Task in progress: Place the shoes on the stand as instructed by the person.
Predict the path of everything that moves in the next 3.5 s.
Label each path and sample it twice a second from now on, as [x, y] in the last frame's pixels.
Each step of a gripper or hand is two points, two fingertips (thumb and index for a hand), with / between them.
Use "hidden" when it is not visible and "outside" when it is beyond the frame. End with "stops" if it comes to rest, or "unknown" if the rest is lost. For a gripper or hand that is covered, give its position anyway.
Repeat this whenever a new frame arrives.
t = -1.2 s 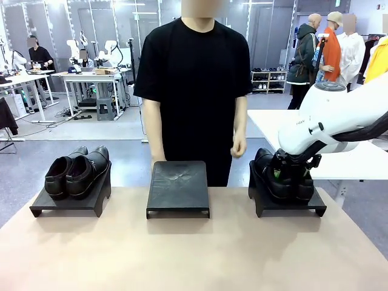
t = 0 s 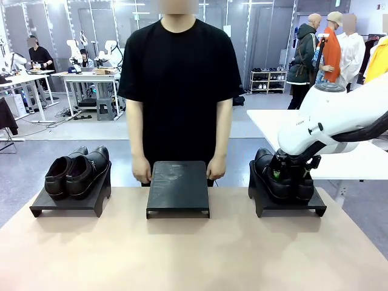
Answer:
human hand on the left: [150, 179]/[147, 183] [128, 182]/[124, 185] [133, 183]/[128, 186] [143, 183]/[138, 187] stops
human hand on the right: [207, 176]/[211, 179] [195, 176]/[198, 180] [200, 178]/[203, 182] [209, 181]/[212, 185] stops
robot's right gripper: [302, 175]/[277, 176] [310, 178]/[282, 176] [328, 192]/[308, 179] [380, 235]/[377, 214] outside stops

